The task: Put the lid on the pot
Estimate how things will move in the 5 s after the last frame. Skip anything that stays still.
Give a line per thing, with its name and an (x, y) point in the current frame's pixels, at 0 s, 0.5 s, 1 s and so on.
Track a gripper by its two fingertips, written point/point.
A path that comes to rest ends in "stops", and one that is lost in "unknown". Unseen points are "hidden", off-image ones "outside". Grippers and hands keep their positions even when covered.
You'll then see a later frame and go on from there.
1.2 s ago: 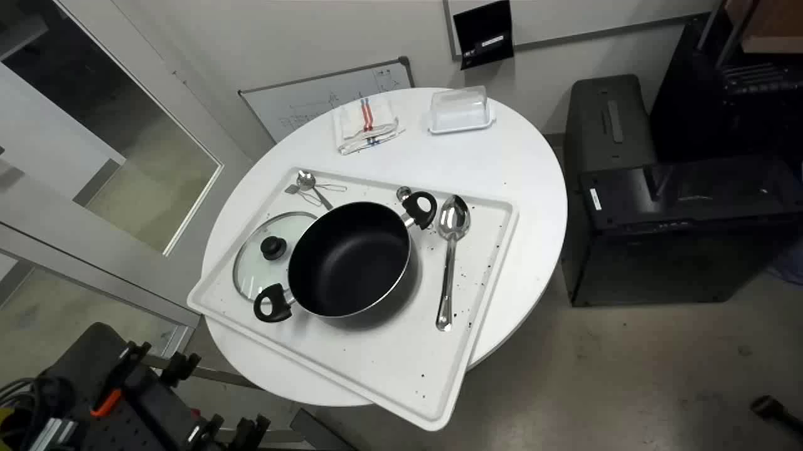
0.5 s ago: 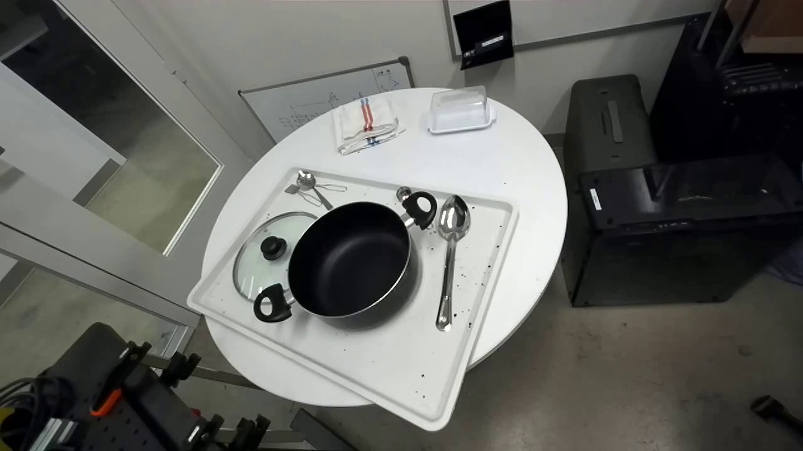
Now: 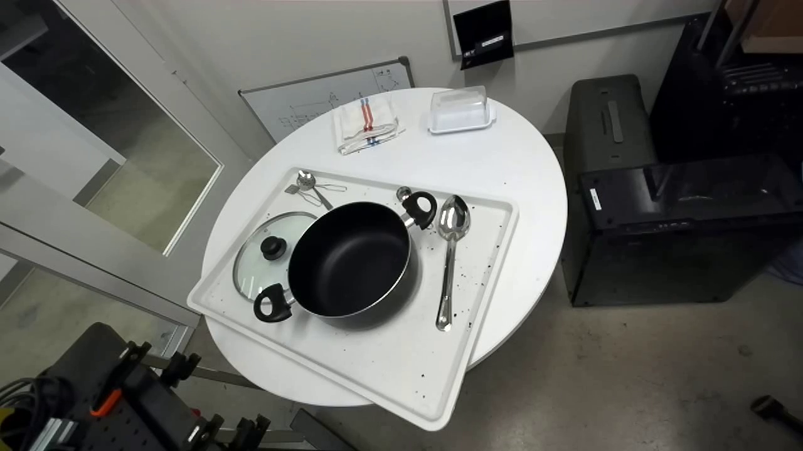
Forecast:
glass lid with black knob: (280, 258) (280, 258) (280, 258) (280, 258) (280, 258) (280, 258) (280, 258) (279, 257) (277, 256) (270, 254) (252, 245)
gripper: outside outside (164, 216)/(143, 204) (225, 231)/(201, 219) (249, 242)/(225, 233) (272, 247)/(250, 238) (281, 250)/(261, 240) (282, 249)/(268, 241) (280, 244)/(270, 239) (274, 245)/(263, 240) (255, 236)/(243, 231)

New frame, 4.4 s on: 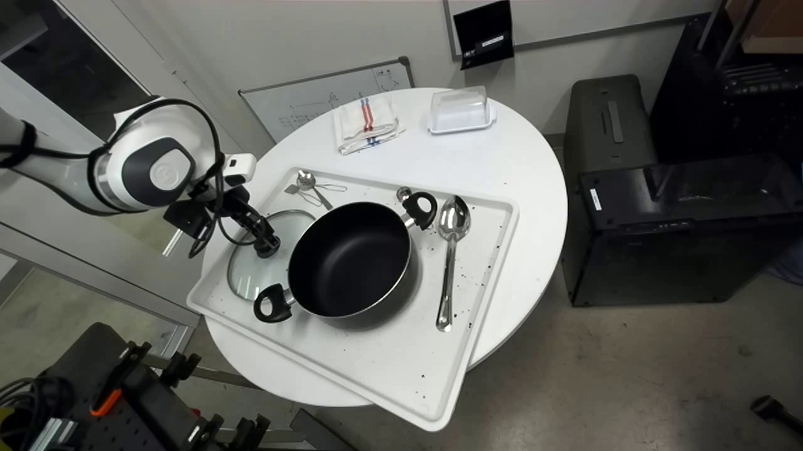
glass lid with black knob: (274, 256) (255, 247) (240, 238) (248, 232) (285, 242) (307, 246) (329, 251) (343, 252) stops
gripper: (277, 246)/(266, 240) (259, 239)/(247, 233) (239, 226)/(227, 221) (249, 220)/(236, 213) (285, 231)/(274, 220) (310, 244)/(302, 229) (328, 245)/(322, 228) (341, 245)/(336, 228) (347, 245)/(342, 227) (348, 247)/(343, 230) (346, 253)/(342, 235)

